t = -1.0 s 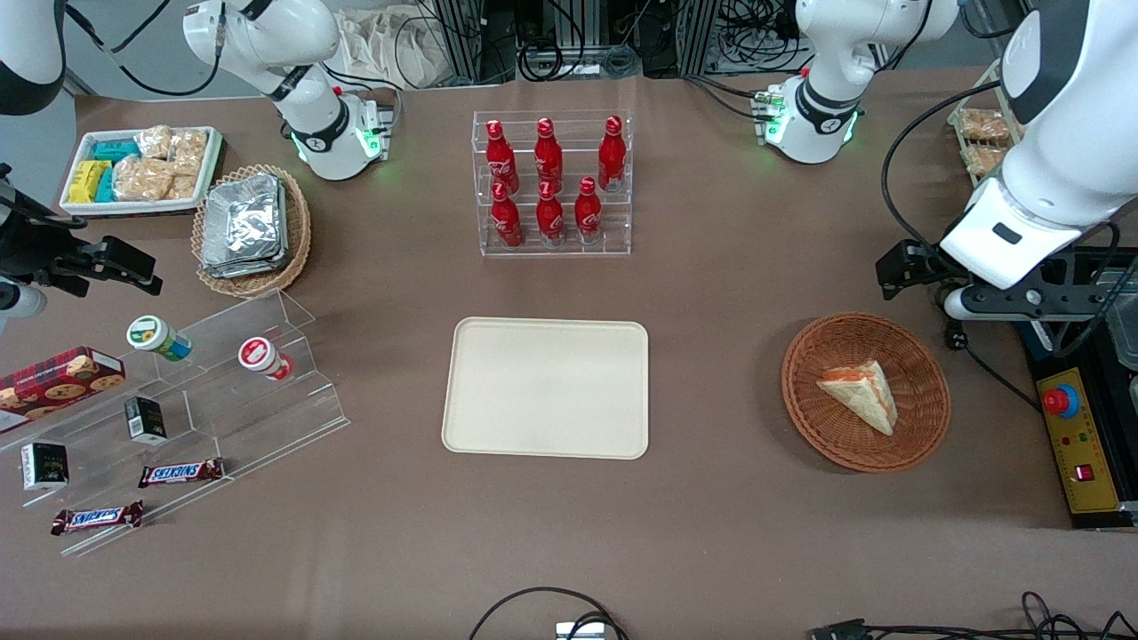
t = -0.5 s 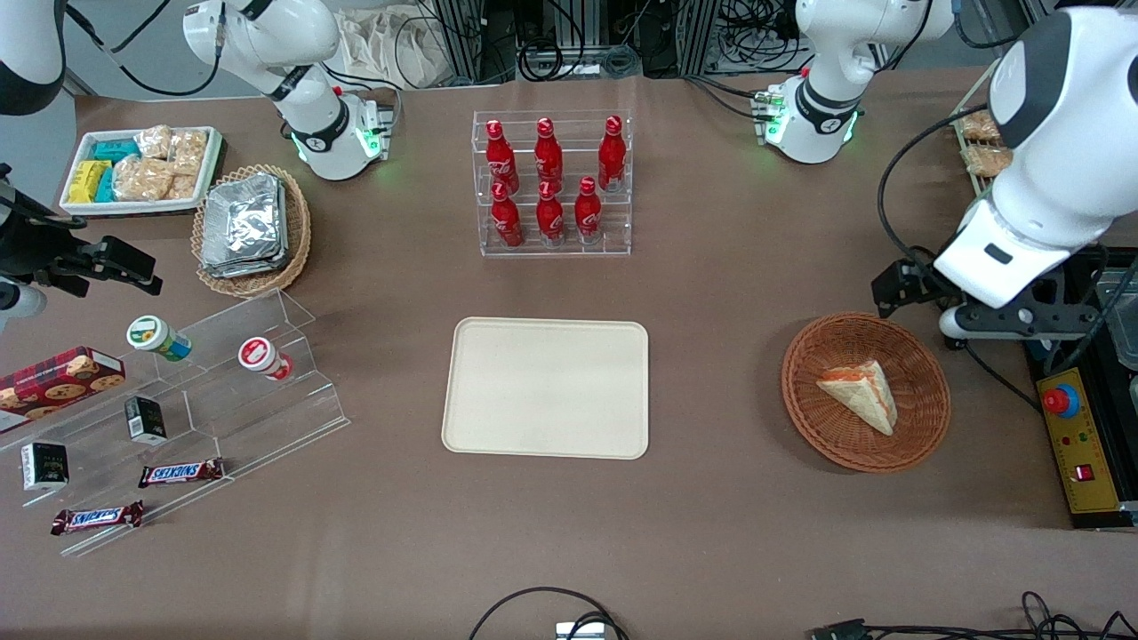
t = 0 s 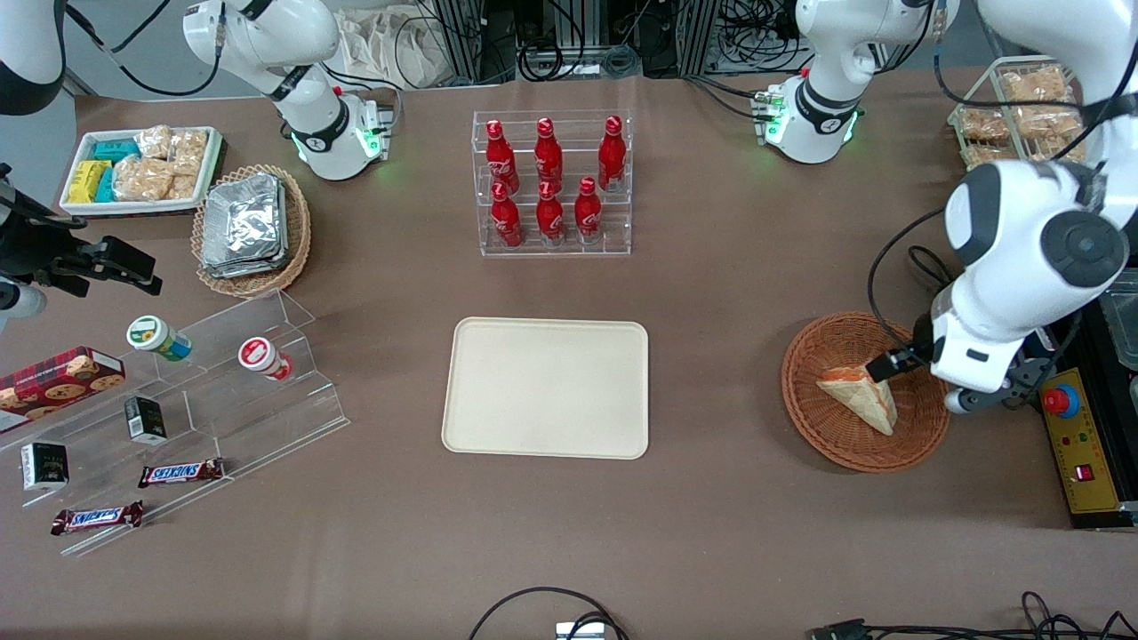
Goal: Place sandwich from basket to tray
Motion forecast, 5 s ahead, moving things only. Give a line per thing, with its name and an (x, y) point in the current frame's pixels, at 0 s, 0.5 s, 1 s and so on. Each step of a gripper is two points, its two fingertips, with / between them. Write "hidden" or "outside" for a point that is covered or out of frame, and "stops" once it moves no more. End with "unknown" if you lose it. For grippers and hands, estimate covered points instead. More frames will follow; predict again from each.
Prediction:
triangular sandwich: (861, 395) (861, 395) (871, 389) (882, 383) (865, 379) (759, 380) (658, 381) (637, 396) (617, 409) stops
right gripper: (870, 368)/(878, 380) (859, 393)/(870, 405) (868, 376)/(878, 390) (877, 359)/(887, 374) (857, 349)/(870, 363) (747, 357)/(769, 365) (644, 366)/(674, 368) (624, 386)/(651, 388) (605, 405)/(629, 407) (611, 388)/(627, 400) (615, 377)/(626, 395)

